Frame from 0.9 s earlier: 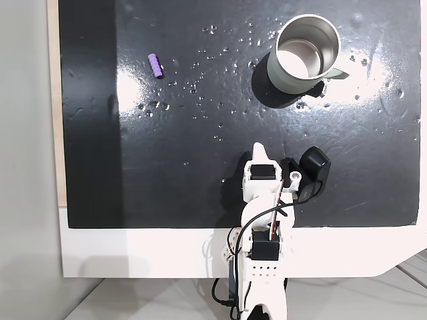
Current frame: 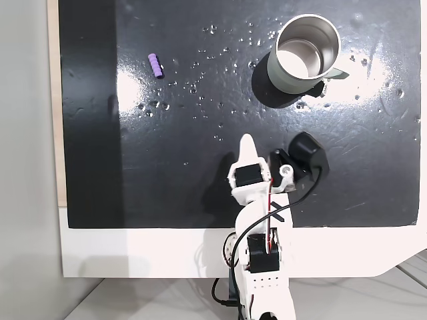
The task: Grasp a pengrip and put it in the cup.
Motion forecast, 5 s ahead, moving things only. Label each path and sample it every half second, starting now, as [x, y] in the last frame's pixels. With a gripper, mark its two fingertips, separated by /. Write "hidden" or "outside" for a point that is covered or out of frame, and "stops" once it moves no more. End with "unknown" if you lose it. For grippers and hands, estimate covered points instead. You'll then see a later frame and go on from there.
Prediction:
gripper: [251, 135]/[251, 135] [223, 102]/[223, 102] [200, 60]/[200, 60] [164, 51]/[148, 53] [161, 66]/[139, 70] [162, 65]/[137, 72] [161, 62]/[144, 67] [160, 60]/[159, 60] [166, 63]/[165, 63] [231, 36]/[230, 36] [296, 39]/[295, 39]

